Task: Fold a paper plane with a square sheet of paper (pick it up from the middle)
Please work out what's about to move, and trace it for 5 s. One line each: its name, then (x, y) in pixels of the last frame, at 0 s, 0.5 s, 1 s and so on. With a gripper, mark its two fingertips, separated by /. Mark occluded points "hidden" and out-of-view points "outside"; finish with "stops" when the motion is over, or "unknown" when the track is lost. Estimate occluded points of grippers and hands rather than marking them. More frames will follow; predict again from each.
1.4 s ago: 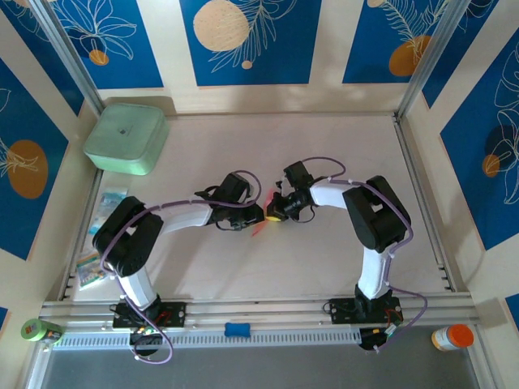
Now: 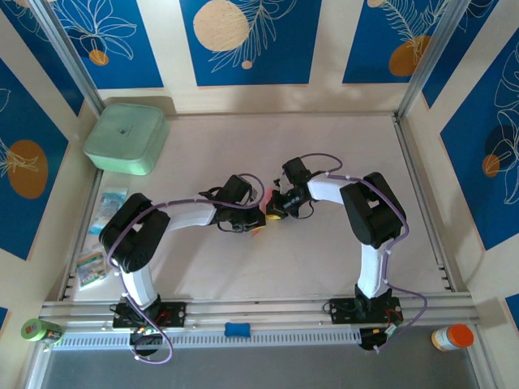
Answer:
robot's left gripper: (262, 226)/(265, 225) (259, 233)/(261, 232) (257, 235)/(259, 234) (255, 230)/(257, 229) (260, 226)/(260, 226) (259, 227)/(259, 227) (259, 227)/(259, 227) (259, 227)/(259, 227) (261, 224)/(261, 224) stops
robot's right gripper: (268, 216)/(268, 216) (268, 216)/(268, 216) (267, 217)/(267, 217) (266, 217)/(266, 217) (266, 217)/(266, 217) (270, 209)/(270, 209) (270, 207)/(270, 207) (270, 207)/(270, 207) (270, 207)/(270, 207) (270, 206)/(270, 206) (287, 188)/(287, 188)

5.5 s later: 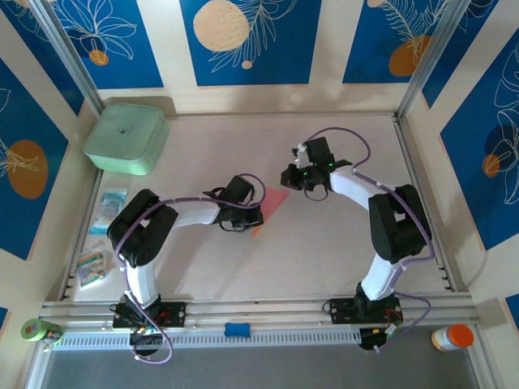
robot's left gripper: (261, 224)/(261, 224) (261, 225)/(261, 225) (261, 225)/(261, 225) (261, 224)/(262, 224) (261, 226)/(261, 226) (266, 222)/(267, 222) (265, 226)/(265, 226) (247, 248)/(247, 248) (226, 215)/(243, 212) (200, 203)/(226, 199) (197, 207)/(223, 203)
robot's right gripper: (282, 182)/(282, 182) (266, 214)/(266, 214) (269, 216)/(269, 216) (291, 189)/(291, 189) (273, 201)/(273, 201) (270, 211)/(270, 211) (270, 211)/(270, 211) (270, 211)/(270, 211) (267, 198)/(277, 199) (269, 207)/(283, 210) (266, 209)/(278, 211)

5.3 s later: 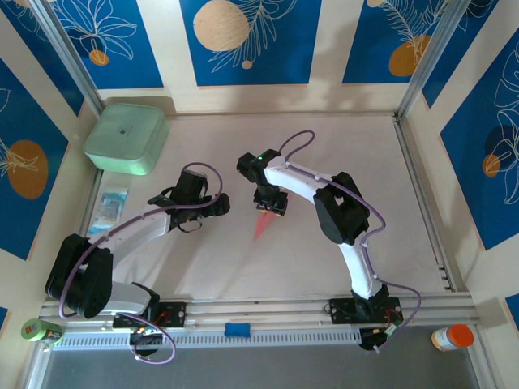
pink folded paper plane: (271, 210) (270, 212) (253, 211) (241, 210) (246, 212) (248, 214) (252, 216) (254, 217) (255, 217) (253, 215) (251, 212)
robot's left gripper: (197, 208)/(223, 203) (195, 207)/(221, 202) (192, 207)/(215, 198) (215, 213)/(226, 205) (227, 217)/(232, 212) (233, 215)/(237, 212) (236, 216)/(241, 212) (238, 213)/(243, 209) (243, 212)/(249, 208) (240, 213)/(240, 213) (233, 214)/(233, 214)
robot's right gripper: (271, 211)/(280, 213) (277, 210)/(277, 210) (256, 199)/(256, 199) (252, 207)/(252, 207) (256, 210)/(256, 210) (257, 210)/(257, 210) (262, 215)/(262, 215) (263, 216)/(263, 216) (264, 217)/(264, 217) (265, 216)/(265, 216) (267, 213)/(267, 213)

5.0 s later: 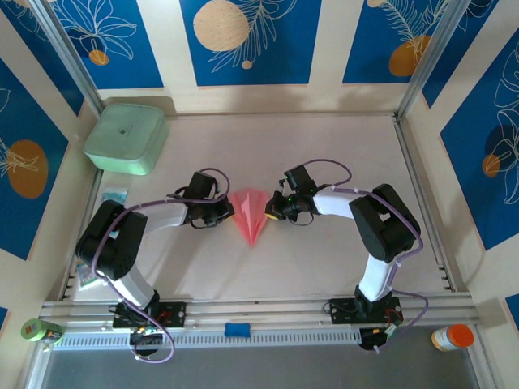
robot's left gripper: (233, 214)/(233, 214) (236, 214)/(237, 214) (236, 215)/(237, 215) (236, 215)/(236, 215) (235, 216)/(235, 216) (227, 212)/(234, 209) (238, 222)/(248, 217) (245, 227)/(256, 223) (248, 230)/(259, 226) (248, 227)/(259, 226) (248, 228)/(254, 228)
robot's right gripper: (267, 213)/(267, 213) (263, 209)/(267, 211) (264, 210)/(268, 212) (255, 207)/(262, 210) (257, 212)/(257, 212) (262, 211)/(262, 211) stops

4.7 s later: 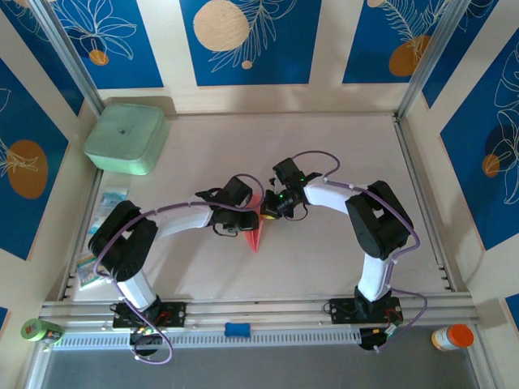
pink folded paper plane: (252, 218) (252, 218) (252, 213) (256, 190) (256, 182) (256, 179) (255, 177) (256, 169) stops
robot's left gripper: (248, 227)/(255, 226) (249, 229)/(254, 228) (249, 224)/(250, 224) (252, 196)/(254, 196) (252, 183)/(254, 183) (250, 187)/(254, 187) (252, 187)/(254, 187) (253, 173)/(253, 173) stops
robot's right gripper: (264, 215)/(264, 215) (264, 214)/(264, 214) (268, 209)/(275, 212) (302, 197)/(313, 205) (303, 198)/(316, 206) stops

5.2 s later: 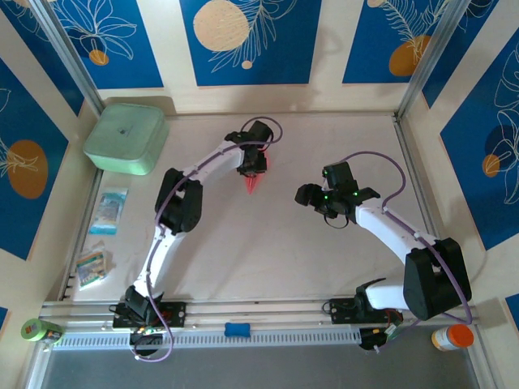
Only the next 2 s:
robot's left gripper: (249, 170)/(258, 169) (228, 153)/(243, 151) (149, 179)/(180, 173) (144, 188)/(174, 188) (152, 188)/(180, 189)
robot's right gripper: (301, 198)/(318, 206) (308, 179)/(333, 187) (351, 181)/(379, 193) (340, 183)/(368, 186) (329, 182)/(355, 181)

